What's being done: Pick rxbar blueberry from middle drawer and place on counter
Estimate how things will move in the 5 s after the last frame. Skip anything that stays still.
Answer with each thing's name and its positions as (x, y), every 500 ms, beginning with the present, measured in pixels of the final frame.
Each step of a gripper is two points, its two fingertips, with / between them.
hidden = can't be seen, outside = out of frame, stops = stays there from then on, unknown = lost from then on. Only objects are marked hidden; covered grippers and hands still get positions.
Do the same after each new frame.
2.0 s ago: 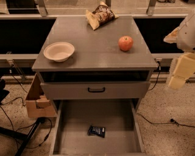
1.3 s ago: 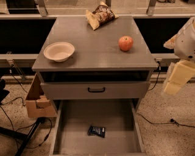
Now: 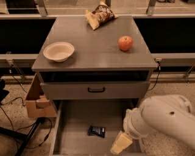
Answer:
robot gripper with tan fingers: (113, 153)/(127, 111) (110, 150)/(124, 112) (107, 147)/(121, 112) (103, 143)/(117, 112) (97, 136)/(110, 109) (90, 139)/(102, 113) (89, 142)/(97, 116) (91, 144)/(97, 119) (92, 142)/(97, 119) (92, 137)/(96, 122) (94, 133)/(96, 126)

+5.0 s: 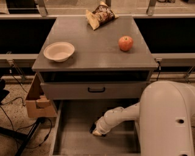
dark blue rxbar blueberry bar: (98, 130) (99, 129) (103, 124) (107, 118) (112, 109) (110, 89) (104, 66) (105, 58) (105, 48) (105, 38) (100, 30)
robot gripper with tan fingers: (94, 133)/(96, 126) (94, 132)/(96, 125) (97, 127)/(99, 121) (101, 121)/(103, 114) (105, 113)/(107, 105) (103, 93)/(105, 84) (97, 69)/(99, 61) (97, 61)/(99, 53) (97, 51)/(99, 44) (97, 41)/(100, 34) (94, 32)/(96, 26)

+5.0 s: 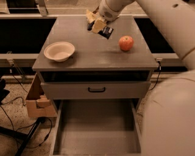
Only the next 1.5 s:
dark blue rxbar blueberry bar: (100, 30) (91, 25) (86, 22) (86, 21)
robot gripper with tan fingers: (94, 32)/(96, 26) (85, 27)/(88, 22) (80, 24)/(82, 19) (80, 23)/(82, 18)

